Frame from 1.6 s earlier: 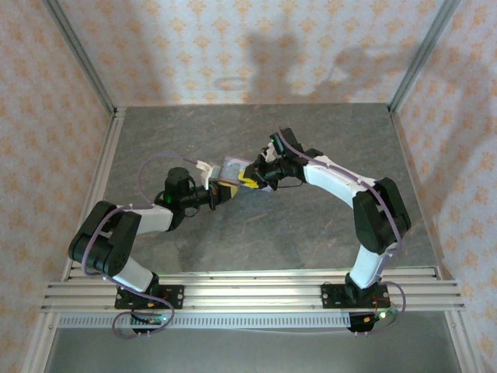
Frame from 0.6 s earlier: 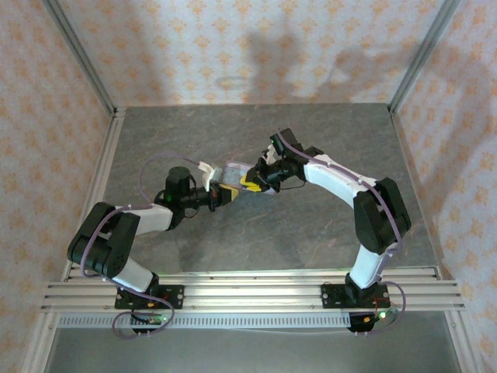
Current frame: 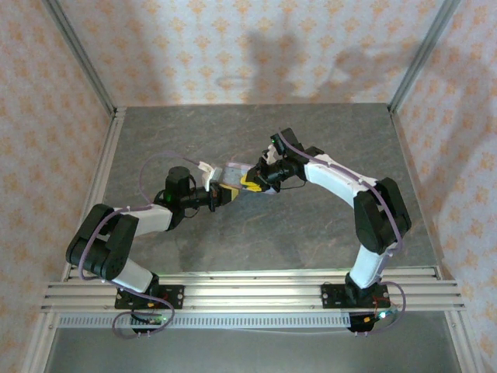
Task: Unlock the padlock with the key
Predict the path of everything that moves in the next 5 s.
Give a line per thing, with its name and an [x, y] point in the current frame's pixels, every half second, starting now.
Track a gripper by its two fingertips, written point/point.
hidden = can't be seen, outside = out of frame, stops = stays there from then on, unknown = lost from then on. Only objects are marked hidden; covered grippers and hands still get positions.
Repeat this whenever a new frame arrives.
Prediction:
pale blue cartoon tin box: [252, 176] [253, 176] [254, 176] [254, 176] [254, 176] [256, 176] [258, 176] [261, 176] [266, 175] [271, 175] [271, 175]
small teal padlock: [245, 186] [246, 185] [247, 184] [247, 184] [247, 184] [249, 185] [252, 187] [255, 189] [263, 192] [271, 195] hidden
small silver key: [239, 190] [241, 190] [242, 189] [242, 189] [243, 188] [243, 190] [243, 193] [241, 196] [233, 197] [226, 198] [231, 196]
robot's left gripper: [237, 191]/[237, 191] [241, 190]/[241, 190] [240, 189]/[240, 189] [240, 189]/[240, 189] [240, 189]/[240, 189] [243, 189]/[243, 189] [245, 192]/[245, 192] [237, 196]/[237, 196] [225, 194]/[225, 194] [223, 195]/[223, 195] [230, 193]/[230, 193]
robot's right gripper: [245, 185]/[246, 186] [246, 182]/[248, 184] [248, 182]/[249, 184] [248, 182]/[249, 184] [248, 183]/[249, 184] [249, 182]/[250, 183] [251, 184]/[253, 186] [257, 186]/[259, 187] [262, 197]/[272, 200] [259, 185]/[273, 190] [242, 175]/[249, 181]

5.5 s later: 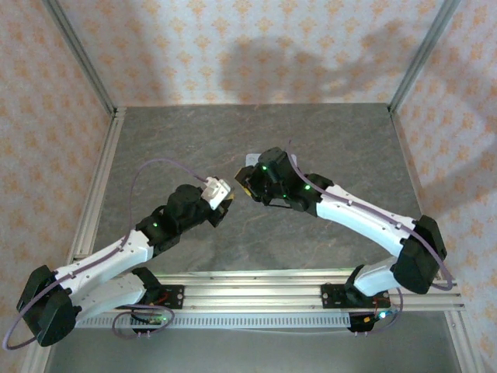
small silver key: [234, 197] [236, 197] [238, 197] [243, 197] [249, 197] [251, 195] [250, 190] [250, 184] stops
robot's left gripper: [232, 194]/[232, 194] [232, 194]/[232, 194] [234, 193]/[235, 193] [237, 194]/[237, 194] [228, 188]/[239, 199] [237, 185]/[242, 194] [240, 180]/[244, 186] [243, 176]/[245, 181] stops
robot's right gripper: [238, 178]/[243, 185] [235, 182]/[241, 189] [236, 186]/[238, 189] [238, 186]/[238, 187] [247, 179]/[248, 179] [244, 190]/[244, 189] [247, 171]/[247, 171] [244, 168]/[244, 168] stops

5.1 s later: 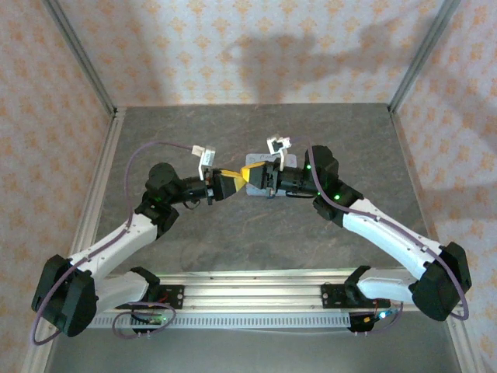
pale blue cartoon tin box: [271, 175] [271, 175] [271, 175] [271, 175] [271, 175] [272, 172] [273, 168] [273, 167] [266, 169] [260, 171] [258, 172]
small teal padlock: [271, 195] [271, 195] [271, 195] hidden hidden hidden hidden hidden hidden hidden [252, 182]
small silver key: [247, 181] [243, 184] [240, 187] [227, 204] [226, 207] [226, 207] [225, 207] [225, 208] [232, 207] [237, 200] [240, 190]
robot's left gripper: [245, 177]/[246, 180] [243, 181]/[243, 181] [237, 185]/[237, 185] [224, 201]/[224, 201] [222, 205]/[222, 205] [221, 204]/[221, 205] [221, 205]/[221, 205] [221, 206]/[221, 206] [229, 207]/[229, 207] [235, 202]/[235, 202] [235, 188]/[235, 188]
robot's right gripper: [242, 171]/[242, 171] [242, 172]/[242, 172] [251, 168]/[258, 165] [266, 193]/[282, 196] [266, 195]/[279, 195] [261, 191]/[274, 191] [268, 188]/[280, 189] [273, 186]/[276, 186] [260, 186]/[263, 186] [252, 189]/[254, 189] [253, 180]/[255, 181]

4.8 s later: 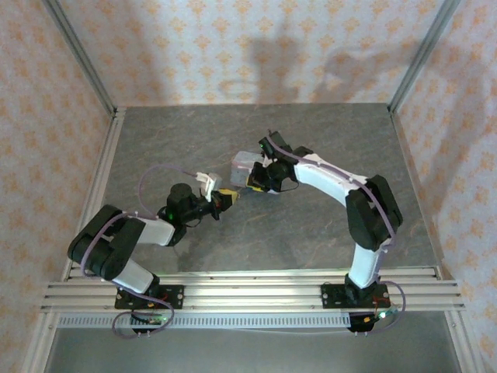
pale blue cartoon tin box: [258, 173] [258, 172] [257, 171] [257, 170] [257, 171] [257, 171] [259, 172] [261, 174] [263, 179] [262, 183] [261, 185]
small teal padlock: [251, 186] [252, 179] [251, 178] [251, 177] [251, 178] [251, 180] [253, 182] [257, 188] [259, 200] [258, 206] [256, 210]
small silver key: [239, 195] [242, 185] [244, 186] [246, 184] [247, 185] [249, 186] [252, 187] [255, 193] [256, 205] [254, 212] [252, 216]
robot's left gripper: [236, 194]/[236, 194] [239, 182]/[239, 182] [241, 185]/[241, 185] [243, 183]/[243, 183] [245, 184]/[245, 184] [246, 185]/[246, 185] [249, 184]/[249, 184] [255, 192]/[255, 192] [252, 205]/[252, 205] [252, 210]/[252, 210] [250, 216]/[250, 216]
robot's right gripper: [250, 185]/[253, 186] [253, 178]/[254, 179] [252, 176]/[253, 177] [252, 175]/[253, 176] [252, 175]/[254, 177] [252, 176]/[254, 178] [254, 179]/[255, 181] [257, 184]/[262, 188] [253, 193]/[266, 201] [261, 202]/[274, 211] [253, 197]/[263, 209]

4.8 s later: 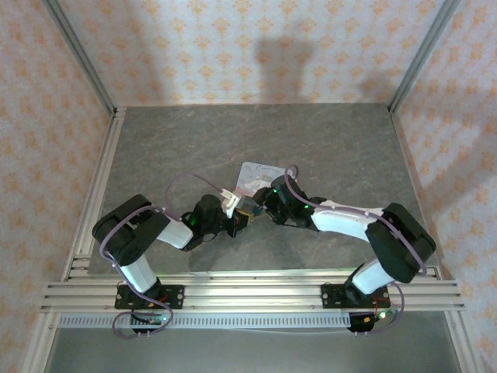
small teal padlock: [257, 211] [254, 209] stops
robot's left gripper: [250, 216]/[250, 216] [250, 215]/[250, 215] [249, 215]/[249, 215] [249, 215]/[249, 215] [249, 215]/[249, 216] [246, 216]/[246, 216] [243, 215]/[243, 215] [242, 217]/[242, 217] [231, 210]/[240, 219] [232, 214]/[240, 217] [242, 212]/[247, 214]
robot's right gripper: [256, 198]/[267, 210] [253, 196]/[263, 207] [262, 196]/[271, 204] [253, 204]/[263, 213] [250, 204]/[260, 213] [251, 205]/[254, 207] stops

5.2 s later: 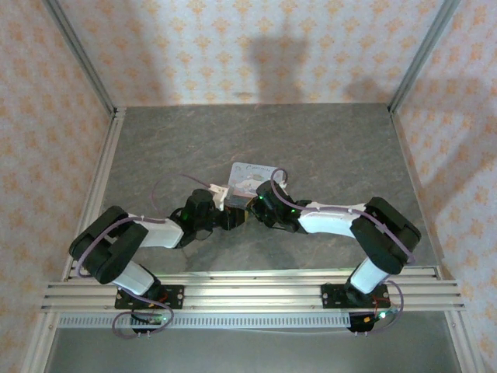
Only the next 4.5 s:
small teal padlock: [250, 208] [250, 207] [253, 208] [262, 215] [261, 219] [256, 217] [255, 216] [255, 215] [257, 213] [259, 211]
robot's left gripper: [243, 212]/[247, 213] [246, 212]/[247, 212] [249, 214]/[249, 214] [260, 221]/[260, 221] [249, 227]/[249, 227] [250, 224]/[251, 224] [244, 214]/[244, 214] [240, 211]/[248, 215] [244, 211]/[251, 216] [251, 213]/[258, 218]
robot's right gripper: [250, 205]/[252, 207] [250, 204]/[251, 206] [252, 206]/[253, 207] [263, 212]/[265, 213] [264, 205]/[266, 207] [272, 204]/[280, 211] [263, 215]/[272, 221] [260, 210]/[268, 215] [266, 212]/[271, 218] [268, 211]/[272, 216]

